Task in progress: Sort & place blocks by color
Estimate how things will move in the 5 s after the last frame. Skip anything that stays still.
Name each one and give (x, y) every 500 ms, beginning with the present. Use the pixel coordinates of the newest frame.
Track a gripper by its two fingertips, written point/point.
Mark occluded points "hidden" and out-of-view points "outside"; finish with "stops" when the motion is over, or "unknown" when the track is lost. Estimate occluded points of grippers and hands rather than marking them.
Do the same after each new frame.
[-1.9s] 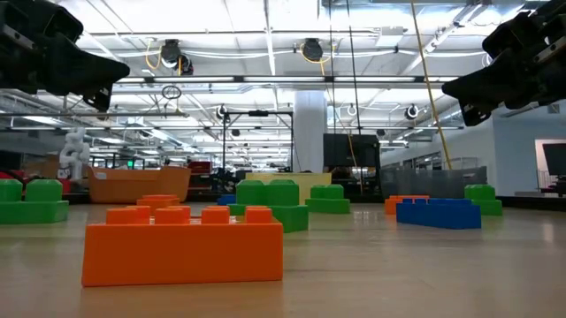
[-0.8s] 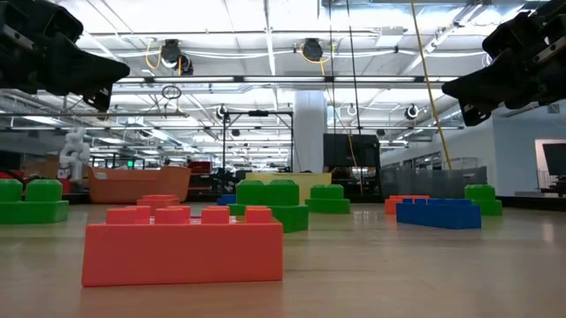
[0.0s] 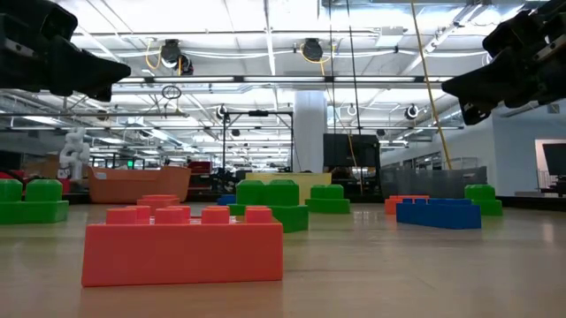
green toy brick: (483, 201) (483, 201) (483, 201) (483, 201) (483, 201) (483, 201) (483, 201) (494, 201) (506, 201) (470, 182) (380, 136)
robot's left gripper: (129, 72)/(127, 71) (128, 25)/(126, 23) outside outside (218, 69)/(218, 68) (240, 84)/(245, 87) (246, 74)/(258, 72) (244, 79)/(255, 79) (243, 80)/(255, 79) (241, 85)/(252, 84) (241, 85)/(252, 84)
robot's right gripper: (445, 91)/(445, 91) (436, 84)/(436, 84) (433, 35)/(432, 38) (406, 0)/(404, 12) (418, 133)/(414, 132) (457, 148)/(457, 152) (473, 170)/(485, 169) (477, 195)/(489, 189) (501, 209)/(507, 201) (448, 202)/(447, 199) (332, 119)/(335, 118)

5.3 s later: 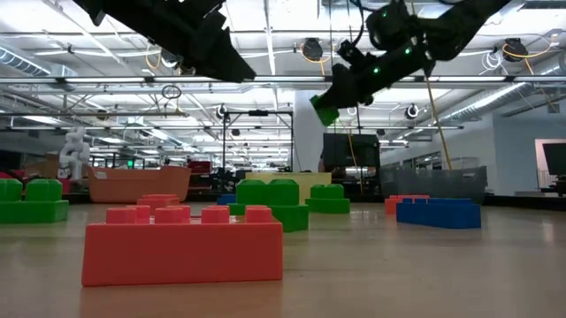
green toy brick: (325, 109) (311, 135) (309, 148) hidden hidden hidden hidden hidden hidden hidden hidden
red toy brick: (408, 205) (408, 205) (408, 205) (408, 205) (408, 205) (408, 205) (407, 205) (402, 204) (410, 201) (418, 198) (426, 195)
robot's left gripper: (244, 79)/(256, 77) (244, 80)/(255, 78) (242, 83)/(253, 82) (239, 89)/(248, 90) (239, 89)/(249, 88) (236, 93)/(246, 93) stops
robot's right gripper: (316, 108)/(321, 109) (297, 137)/(301, 136) (299, 148)/(309, 147) (306, 127)/(315, 127) (380, 141)/(372, 141) (426, 183)/(407, 180) (421, 203)/(402, 199) (410, 203)/(403, 200) (395, 137)/(396, 133) (426, 149)/(429, 146) (421, 151)/(430, 143)

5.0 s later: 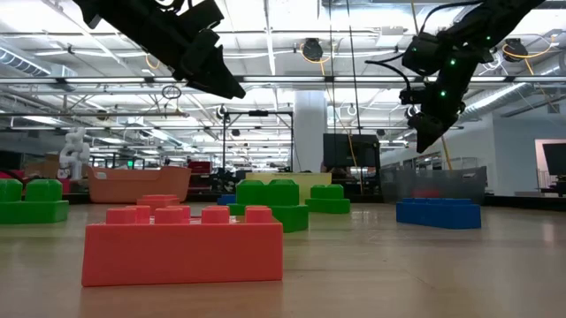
blue toy brick: (238, 203) (238, 203) (238, 203) (238, 203) (233, 199) (208, 183) (186, 176) (165, 169) (152, 165) hidden hidden
robot's left gripper: (235, 96)/(245, 95) (235, 110)/(244, 108) (243, 148)/(243, 146) (244, 192)/(239, 195) (235, 212)/(232, 214) (203, 166)/(204, 169) (161, 131)/(170, 134) (147, 144)/(157, 147) (144, 141)/(168, 149) (168, 145)/(188, 144) (173, 134)/(196, 129)
robot's right gripper: (421, 151)/(430, 143) (382, 130)/(389, 132) (365, 117)/(371, 120) (371, 98)/(377, 100) (377, 82)/(382, 87) (374, 74)/(379, 78) stops

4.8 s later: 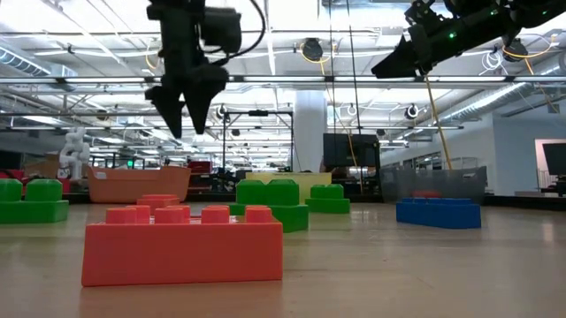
red toy brick: (158, 207) (158, 207) (158, 207) (158, 207) (148, 207) (199, 180) (289, 62) (291, 55) (300, 69) (303, 74) (303, 77)
robot's left gripper: (179, 139)/(200, 135) (162, 129)/(189, 122) (150, 163)/(183, 156) (142, 208)/(177, 201) (129, 212)/(143, 213) (187, 189)/(197, 186) (290, 69)/(296, 53) (275, 69)/(279, 49) (291, 88)/(295, 68) (297, 81)/(301, 60) (295, 83)/(299, 61)
robot's right gripper: (373, 72)/(378, 76) (374, 74)/(379, 78) (374, 74)/(379, 78) (374, 74)/(379, 78) (374, 74)/(378, 78) (374, 74)/(378, 78) (379, 54)/(361, 55) (345, 23)/(327, 20) (323, 54)/(308, 48) (317, 66)/(302, 58) (308, 67)/(304, 64)

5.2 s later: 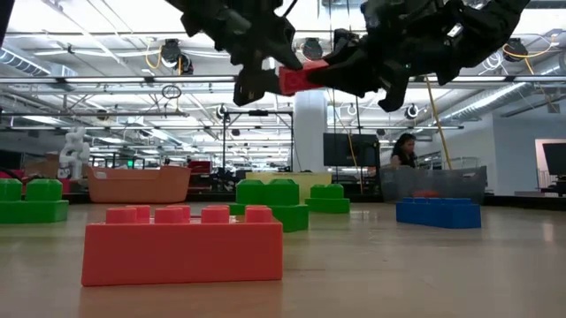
red toy brick: (303, 78) (339, 106) (384, 126) (420, 163) (439, 189) (449, 195) stops
green toy brick: (327, 200) (327, 200) (327, 200) (327, 200) (327, 200) (327, 200) (327, 200) (330, 199) (338, 198) (356, 199) (360, 199)
robot's left gripper: (293, 93)/(298, 68) (258, 110)/(267, 92) (259, 109)/(269, 101) (278, 94)/(290, 86) (280, 107)/(291, 99) (299, 154)/(305, 154) (314, 163)/(315, 162) (324, 181)/(325, 184) (322, 204)/(323, 208) (327, 192)/(330, 199) (352, 180)/(354, 187)
robot's right gripper: (305, 81)/(302, 77) (332, 108)/(331, 104) (392, 133)/(395, 130) (409, 131)/(416, 126) (394, 124)/(406, 119) (382, 108)/(392, 105) (381, 102)/(392, 98) (381, 95)/(392, 93) stops

